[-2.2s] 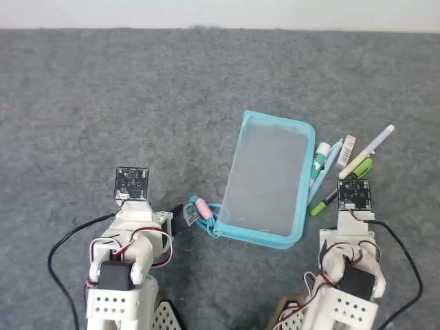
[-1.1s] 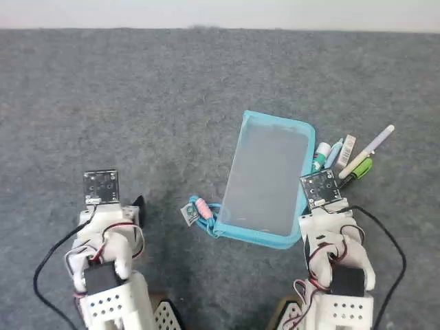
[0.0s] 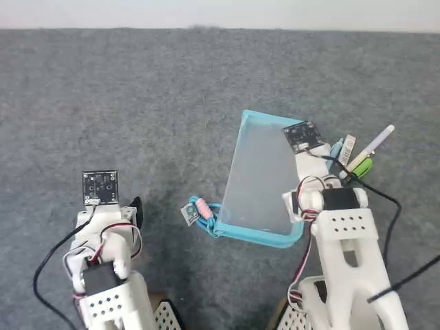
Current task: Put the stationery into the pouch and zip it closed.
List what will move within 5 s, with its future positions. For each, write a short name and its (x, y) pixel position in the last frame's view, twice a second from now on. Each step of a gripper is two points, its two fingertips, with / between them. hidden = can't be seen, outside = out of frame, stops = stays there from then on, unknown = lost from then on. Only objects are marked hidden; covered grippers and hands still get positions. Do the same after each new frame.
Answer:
clear pouch with blue trim: (265, 179) (265, 179) (262, 178) (260, 177) (261, 168) (262, 154) (263, 139) (264, 131) stops
right gripper: (300, 181)/(307, 179) (297, 188)/(304, 186) (289, 186)/(296, 184) (280, 174)/(287, 172) (272, 166)/(279, 163) (263, 163)/(270, 160) (254, 161)/(261, 157) (236, 162)/(247, 158) (214, 167)/(232, 165) (202, 175)/(223, 176) (203, 181)/(219, 184)

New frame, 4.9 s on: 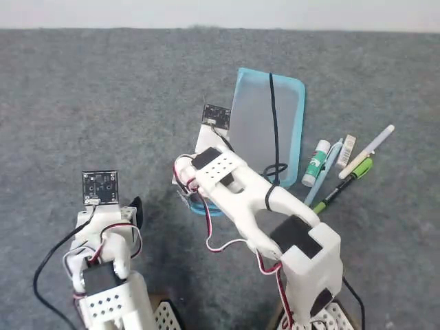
clear pouch with blue trim: (264, 128) (264, 127) (266, 124) (268, 120) (270, 117) (227, 127) (203, 121) (265, 145) (240, 158) (223, 158) (207, 151)
left gripper: (115, 199)/(138, 197) (115, 199)/(138, 197) (115, 199)/(138, 197) (115, 199)/(138, 197) (115, 199)/(138, 197) (98, 195)/(118, 190) (107, 177)/(136, 173) (112, 175)/(145, 173) (115, 174)/(148, 173) (130, 167)/(165, 167) (162, 158)/(197, 165)
right gripper: (201, 180)/(219, 184) (211, 182)/(218, 184) (215, 175)/(222, 175) (219, 168)/(226, 166) (223, 160)/(230, 157) (181, 117)/(188, 112) (190, 82)/(198, 77) (317, 120)/(324, 119) (297, 139)/(305, 137) (280, 143)/(288, 140) (258, 134)/(266, 131)

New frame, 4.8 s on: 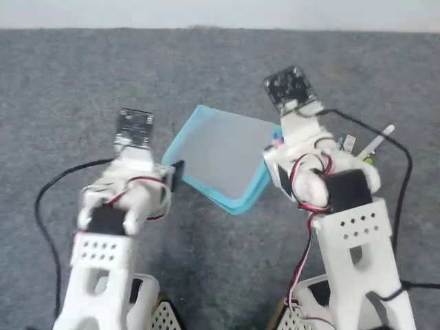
clear pouch with blue trim: (223, 156) (184, 143) (198, 135) (212, 127) (217, 123) (218, 122) (230, 124) (247, 126) (251, 126) stops
left gripper: (148, 157)/(184, 161) (184, 160)/(217, 171) (156, 157)/(191, 162) (128, 154)/(164, 153) (116, 153)/(153, 150) (116, 154)/(153, 151) (117, 154)/(154, 151) (117, 155)/(155, 152) (128, 158)/(164, 156) stops
right gripper: (280, 139)/(288, 136) (225, 127)/(232, 122) (236, 149)/(243, 144) (247, 171)/(254, 166) (248, 184)/(254, 179) (248, 185)/(255, 181) (265, 179)/(275, 176) (289, 170)/(306, 168) (303, 157)/(325, 162) (312, 152)/(330, 164) (319, 154)/(328, 162)

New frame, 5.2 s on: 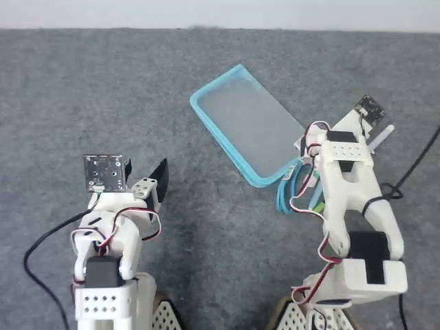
clear pouch with blue trim: (251, 126) (250, 123) (204, 129) (205, 122) (179, 138) (190, 133) (189, 131) (188, 140) (186, 140) (181, 134) (206, 140)
left gripper: (131, 158)/(166, 157) (131, 158)/(166, 157) (131, 154)/(168, 153) (168, 161)/(203, 166) (159, 163)/(192, 170) (144, 162)/(184, 169) (158, 165)/(210, 186) (159, 163)/(209, 183) (158, 158)/(206, 179) (142, 154)/(193, 168) (134, 154)/(185, 165)
right gripper: (322, 156)/(327, 161) (328, 140)/(335, 141) (235, 133)/(242, 129) (214, 137)/(221, 132) (207, 176)/(213, 171) (234, 181)/(240, 175) (227, 172)/(233, 167) (215, 187)/(221, 181) (215, 195)/(221, 189) (220, 206)/(226, 200) (239, 202)/(245, 196)

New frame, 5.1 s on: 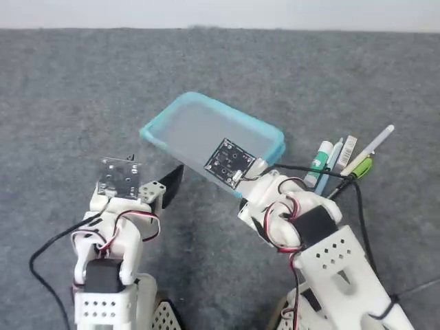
clear pouch with blue trim: (213, 142) (201, 135) (200, 134) (200, 135) (203, 142) (199, 138) (198, 136) (196, 136) (193, 136) (196, 134) (199, 133)
left gripper: (133, 154)/(184, 164) (155, 165)/(206, 184) (153, 160)/(204, 179) (153, 156)/(202, 176) (155, 156)/(200, 182) (153, 160)/(207, 180) (157, 161)/(206, 183) (153, 157)/(203, 175) (148, 153)/(199, 168) (150, 157)/(201, 175) (152, 162)/(203, 182)
right gripper: (243, 200)/(250, 195) (224, 181)/(230, 175) (220, 182)/(226, 177) (217, 187)/(223, 182) (217, 198)/(223, 193) (213, 187)/(219, 182) (212, 188)/(218, 183) (221, 201)/(227, 195) (230, 214)/(236, 208) (226, 198)/(232, 192) (222, 182)/(228, 177)

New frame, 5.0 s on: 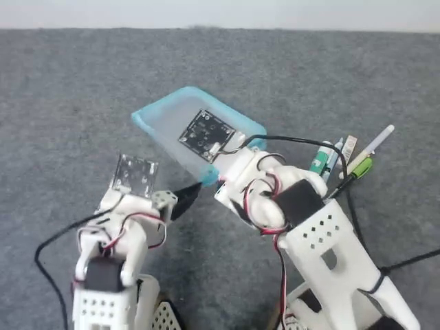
clear pouch with blue trim: (199, 133) (197, 133) (196, 122) (201, 121) (203, 118) (200, 118) (207, 136) (221, 150) (209, 146) (203, 141) (197, 136)
left gripper: (152, 162)/(203, 182) (152, 160)/(206, 181) (151, 153)/(192, 177) (156, 155)/(194, 182) (151, 155)/(192, 178) (136, 151)/(187, 165) (144, 152)/(186, 171) (145, 154)/(176, 167) (142, 158)/(149, 158) (140, 158)/(147, 159) (137, 159)/(144, 159)
right gripper: (222, 182)/(228, 177) (217, 181)/(223, 176) (223, 209)/(230, 204) (222, 212)/(230, 205) (223, 212)/(234, 203) (223, 207)/(237, 194) (214, 208)/(226, 195) (225, 223)/(235, 209) (238, 207)/(248, 193) (208, 212)/(217, 198) (179, 218)/(186, 203)

